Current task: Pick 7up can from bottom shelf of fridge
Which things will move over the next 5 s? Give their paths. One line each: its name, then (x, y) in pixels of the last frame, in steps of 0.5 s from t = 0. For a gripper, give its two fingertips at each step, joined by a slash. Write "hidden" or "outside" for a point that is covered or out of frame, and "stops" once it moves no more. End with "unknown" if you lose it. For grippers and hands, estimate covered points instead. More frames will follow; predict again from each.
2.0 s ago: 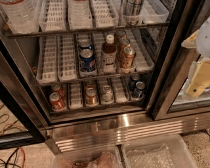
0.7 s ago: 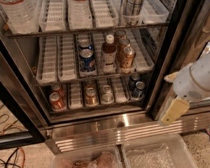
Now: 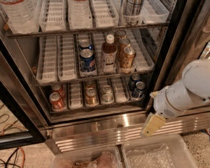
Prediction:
robot gripper: (143, 136)/(150, 94) (138, 139)/(148, 99) (127, 145)/(141, 112) (118, 152)/(137, 122) (116, 148)/(138, 120) (113, 143)/(137, 118) (109, 136)/(136, 115) (108, 134)/(136, 115) (105, 132)/(132, 112) (102, 125)/(126, 104) (101, 121)/(122, 100)

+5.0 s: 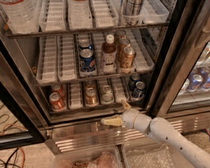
robot gripper: (101, 121)/(122, 100) (100, 120)/(122, 100) (99, 117)/(120, 97) (97, 113)/(118, 93) (96, 110)/(118, 90) (98, 106)/(120, 89) (99, 102)/(120, 89) (99, 98)/(115, 88) (99, 96)/(113, 87) (99, 95)/(113, 87) (99, 94)/(113, 87)

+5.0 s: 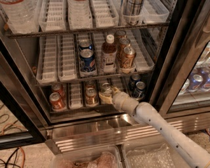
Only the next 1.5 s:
7up can: (107, 92) (105, 87) (106, 88) (108, 93)
robot gripper: (99, 94)/(113, 87) (98, 91)/(111, 82) (99, 93)/(112, 83) (100, 99)/(114, 87)

